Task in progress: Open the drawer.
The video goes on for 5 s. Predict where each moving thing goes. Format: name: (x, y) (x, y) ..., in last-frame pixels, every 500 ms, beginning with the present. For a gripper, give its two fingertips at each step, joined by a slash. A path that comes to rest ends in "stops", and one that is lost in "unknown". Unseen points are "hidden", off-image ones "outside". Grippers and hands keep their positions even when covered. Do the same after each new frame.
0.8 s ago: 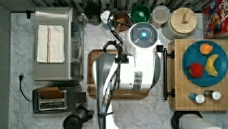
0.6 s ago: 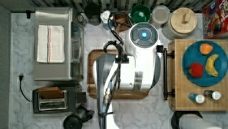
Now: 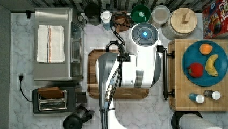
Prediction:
gripper: (139, 65)/(126, 52) (142, 64)/(126, 57) (160, 72)/(143, 67) (176, 81)/(160, 77) (180, 73)/(164, 70) (182, 66)/(165, 64) (180, 69)/(163, 67) (171, 78)/(156, 76) (170, 78)/(155, 76) (169, 79)/(155, 76) (169, 73)/(155, 69)

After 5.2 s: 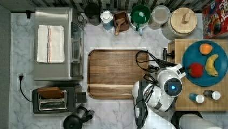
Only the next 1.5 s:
wooden drawer with black handle: (197, 75) (186, 75) (174, 75) (165, 74)
gripper: (169, 72)/(155, 67) (161, 70)/(147, 66) (138, 66)/(125, 63) (131, 66)/(118, 63)

